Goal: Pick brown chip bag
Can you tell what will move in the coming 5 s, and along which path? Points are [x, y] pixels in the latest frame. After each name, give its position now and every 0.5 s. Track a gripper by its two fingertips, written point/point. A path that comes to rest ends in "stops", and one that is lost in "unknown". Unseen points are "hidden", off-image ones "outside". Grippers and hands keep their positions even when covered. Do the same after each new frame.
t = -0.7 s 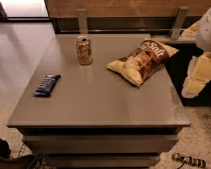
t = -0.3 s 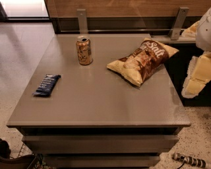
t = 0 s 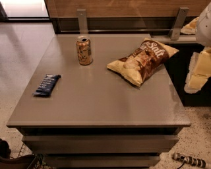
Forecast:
brown chip bag: [143, 61] [143, 61] [143, 61] [143, 61] [143, 61] [143, 61] [143, 61] [138, 63] [133, 65] [131, 65] [131, 64]
robot gripper with yellow fingers: [190, 91]/[182, 31] [189, 76]/[174, 21] [183, 66]/[167, 15] [173, 59]/[161, 10] [167, 60]/[157, 15] [162, 63]/[152, 26] [158, 69]/[148, 34] [150, 74]/[138, 39] [141, 79]/[129, 44] [140, 80]/[128, 49] [139, 78]/[133, 59]

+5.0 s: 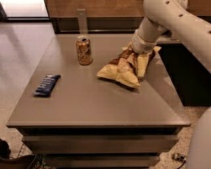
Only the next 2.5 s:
brown chip bag: [131, 64] [131, 64] [131, 64] [130, 60] [128, 49] [128, 42]
robot gripper with yellow fingers: [139, 78]/[133, 59] [139, 78]/[133, 60] [139, 78]/[133, 60] [138, 72]/[132, 55] [137, 59]/[131, 43] [137, 52]/[131, 35]

